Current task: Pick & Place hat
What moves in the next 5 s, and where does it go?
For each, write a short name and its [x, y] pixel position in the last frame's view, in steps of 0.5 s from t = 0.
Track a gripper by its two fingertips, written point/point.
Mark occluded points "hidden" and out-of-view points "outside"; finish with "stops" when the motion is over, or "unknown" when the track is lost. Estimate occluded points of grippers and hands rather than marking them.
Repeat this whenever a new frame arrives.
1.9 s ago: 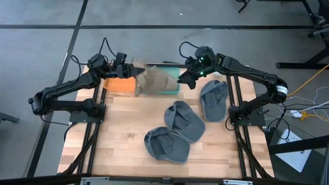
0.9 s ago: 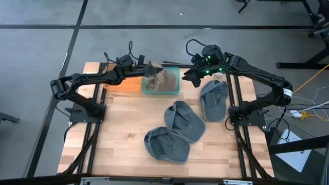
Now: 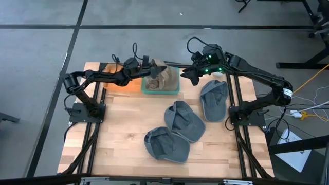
robot's left gripper: [166, 67]/[166, 68] [166, 72]/[167, 72] [165, 75]/[165, 75] [157, 78]/[158, 79] [153, 78]/[156, 79] [150, 68]/[153, 68] [154, 70]/[155, 70] [154, 84]/[154, 84] [156, 81]/[156, 81] [152, 70]/[152, 70] [147, 82]/[147, 82]
robot's right gripper: [181, 75]/[183, 71] [181, 74]/[184, 70] [181, 74]/[184, 70] [181, 74]/[184, 70] [181, 74]/[184, 70] [181, 74]/[184, 70] [181, 72]/[183, 68] [181, 72]/[184, 69] [182, 74]/[185, 70] [187, 81]/[190, 78] [188, 99]/[191, 94]

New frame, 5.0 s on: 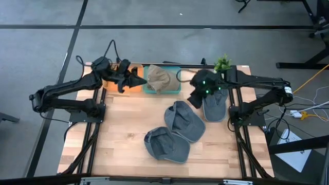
blue-gray baseball cap: [214, 100] [214, 100] [214, 100] [214, 100] [214, 100] [213, 100] [206, 99] [194, 84] [180, 78] [172, 79] [165, 79]
robot's left gripper: [147, 82]/[147, 82] [145, 91]/[144, 93] [152, 83]/[151, 88] [153, 78]/[153, 83] [156, 81]/[156, 84] [156, 80]/[156, 84] [156, 81]/[156, 86] [155, 74]/[156, 80] [158, 69]/[160, 76] [154, 70]/[157, 79] [152, 67]/[156, 76]
robot's right gripper: [188, 99]/[191, 94] [209, 100]/[212, 94] [201, 113]/[206, 110] [201, 114]/[206, 111] [201, 108]/[207, 106] [202, 111]/[207, 108] [204, 111]/[205, 111] [198, 95]/[199, 95] [192, 87]/[192, 86] [189, 83]/[189, 83] [177, 87]/[177, 87]

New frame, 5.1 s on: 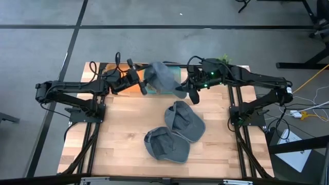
blue-gray baseball cap: [164, 79] [165, 82] [166, 86] [164, 89] [145, 97] [147, 84] [127, 72] [123, 67] [125, 67] [127, 70] [127, 73]
robot's left gripper: [151, 66]/[155, 74] [153, 73]/[156, 80] [154, 85]/[154, 85] [145, 91]/[145, 92] [144, 88]/[144, 88] [142, 75]/[142, 75] [128, 65]/[128, 65] [120, 59]/[121, 59] [122, 58]/[122, 58] [127, 61]/[127, 61] [129, 68]/[130, 68]
robot's right gripper: [176, 89]/[176, 88] [177, 90]/[177, 90] [178, 93]/[178, 93] [177, 91]/[177, 90] [178, 91]/[179, 86] [178, 88]/[181, 82] [182, 89]/[185, 83] [183, 87]/[186, 80] [186, 84]/[189, 77] [186, 82]/[190, 75] [188, 83]/[191, 76]

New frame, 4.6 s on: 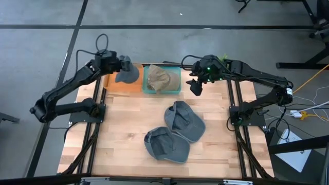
blue-gray baseball cap: [127, 71] [126, 73] [126, 76] stops
blue-gray baseball cap: [184, 121] [184, 121] [184, 121] [184, 121] [184, 121] [184, 121] [184, 121] [184, 121] [183, 122] [180, 124] [178, 110]
robot's left gripper: [129, 63]/[129, 63] [127, 69]/[128, 69] [116, 73]/[120, 73] [114, 75]/[120, 76] [117, 67]/[122, 68] [126, 57]/[128, 58] [137, 69]/[136, 72] [142, 79]/[141, 82] [146, 84]/[146, 87] stops
robot's right gripper: [187, 82]/[190, 75] [188, 83]/[191, 76] [188, 83]/[191, 76] [188, 83]/[191, 77] [188, 83]/[192, 77] [188, 86]/[191, 80] [198, 108]/[201, 101] [200, 121]/[203, 116] [198, 127]/[202, 123] [197, 128]/[198, 127] [198, 111]/[198, 110]

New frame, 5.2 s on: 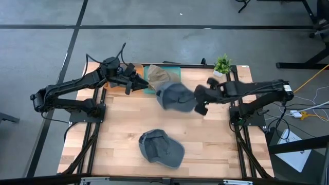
blue-gray baseball cap: [177, 97] [173, 58] [170, 70] [165, 75] [160, 80] [157, 81] [153, 79] [151, 80] [154, 87] [155, 93] [155, 96]
robot's left gripper: [148, 84]/[148, 87] [149, 74]/[147, 77] [139, 65]/[136, 70] [147, 76]/[145, 83] [149, 74]/[149, 83] [149, 69]/[151, 78] [147, 64]/[149, 69] [146, 64]/[147, 64] [150, 77]/[150, 78] [150, 78]/[150, 79] [155, 80]/[155, 81]
robot's right gripper: [198, 97]/[198, 96] [204, 57]/[204, 57] [198, 58]/[198, 58] [191, 63]/[191, 63] [186, 67]/[187, 66] [179, 73]/[179, 72] [177, 75]/[178, 74] [176, 79]/[176, 78] [173, 84]/[173, 79] [162, 90]/[162, 80] [154, 97]/[152, 88]

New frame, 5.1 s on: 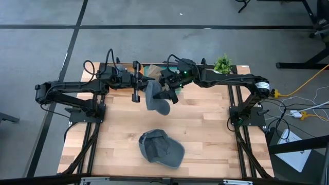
blue-gray baseball cap: [155, 97] [158, 91] [161, 85] [163, 79] [164, 79] [164, 80] [164, 80] [164, 81] [161, 83] [144, 77] [127, 72]
robot's left gripper: [155, 80]/[155, 81] [152, 77]/[152, 79] [151, 76]/[151, 80] [149, 73]/[149, 72] [153, 77]/[153, 74] [159, 78]/[158, 75] [159, 78]/[159, 78] [158, 75]/[158, 75] [152, 70]/[152, 70] [143, 65]/[143, 65] [130, 59]/[130, 59]
robot's right gripper: [153, 97]/[151, 89] [153, 91]/[152, 91] [155, 91]/[155, 91] [163, 79]/[163, 78] [163, 81]/[163, 81] [163, 82]/[163, 81] [163, 82]/[163, 81] [163, 81]/[163, 81] [162, 84]/[164, 79] [164, 86]/[166, 77] [169, 88]/[171, 80]

